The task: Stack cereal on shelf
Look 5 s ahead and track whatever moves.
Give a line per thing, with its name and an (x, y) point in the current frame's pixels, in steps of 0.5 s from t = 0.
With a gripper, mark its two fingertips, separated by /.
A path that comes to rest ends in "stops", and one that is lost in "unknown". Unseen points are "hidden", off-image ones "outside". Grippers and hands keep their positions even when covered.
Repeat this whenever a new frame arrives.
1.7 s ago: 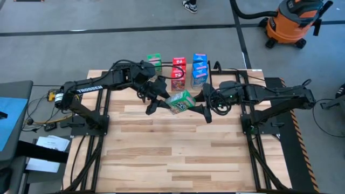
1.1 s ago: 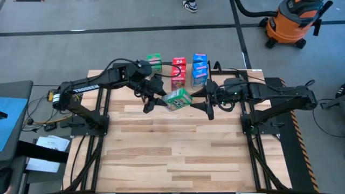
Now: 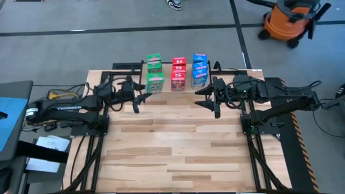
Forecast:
robot's left gripper: (150, 86)/(152, 93) (149, 85)/(152, 91) (154, 86)/(157, 92) (153, 84)/(156, 90) (153, 84)/(156, 89) (152, 85)/(157, 90) (149, 84)/(153, 89) (150, 85)/(155, 90) (149, 83)/(155, 91) (150, 79)/(158, 87) (151, 81)/(158, 88)

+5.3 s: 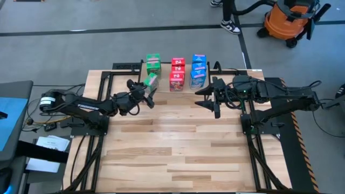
robot's left gripper: (149, 81)/(157, 88) (149, 82)/(156, 90) (147, 83)/(155, 90) (146, 85)/(154, 92) (141, 87)/(150, 93) (139, 83)/(149, 89) (137, 79)/(146, 84) (136, 75)/(146, 80) (137, 73)/(146, 78) (138, 72)/(147, 78) (134, 72)/(144, 78)

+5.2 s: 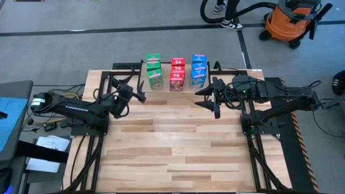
robot's left gripper: (133, 74)/(143, 80) (142, 82)/(151, 90) (147, 86)/(154, 96) (149, 84)/(155, 93) (150, 83)/(156, 92) (154, 82)/(160, 91) (151, 81)/(158, 89) (153, 84)/(159, 92) (150, 81)/(157, 90) (154, 84)/(159, 94) (154, 83)/(159, 92)
robot's right gripper: (195, 103)/(195, 94) (195, 103)/(195, 94) (195, 103)/(195, 94) (195, 103)/(195, 94) (195, 103)/(195, 93) (195, 103)/(195, 93) (195, 103)/(195, 93) (195, 102)/(195, 92) (194, 85)/(196, 76) (191, 71)/(195, 62) (184, 83)/(187, 74)

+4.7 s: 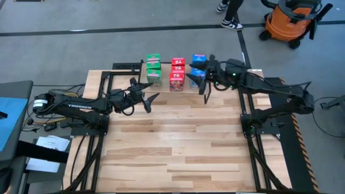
robot's right gripper: (186, 74)/(189, 65) (188, 84)/(192, 75) (196, 82)/(200, 74) (198, 79)/(203, 71) (200, 80)/(206, 72) (199, 83)/(204, 76) (200, 84)/(206, 77) (197, 72)/(204, 63) (198, 69)/(205, 61) (202, 69)/(208, 61) (206, 73)/(210, 63)

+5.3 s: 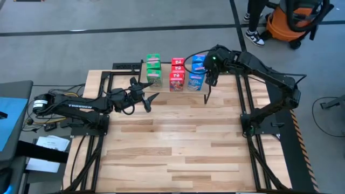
robot's right gripper: (205, 72)/(209, 63) (212, 77)/(216, 68) (209, 80)/(213, 71) (209, 69)/(215, 62) (207, 69)/(213, 62) (205, 72)/(211, 64) (208, 73)/(215, 65) (215, 86)/(221, 79) (216, 89)/(223, 84) (196, 95)/(203, 90) (187, 102)/(195, 97)

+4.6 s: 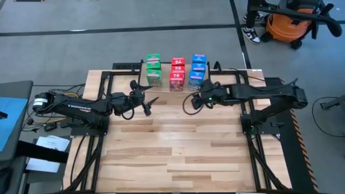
robot's right gripper: (192, 96)/(200, 91) (187, 104)/(194, 99) (186, 105)/(194, 99) (184, 98)/(193, 93) (182, 92)/(191, 88) (182, 92)/(191, 86) (184, 79)/(193, 72) (185, 74)/(193, 67) (186, 77)/(194, 71) (187, 78)/(195, 71) (189, 78)/(197, 71)

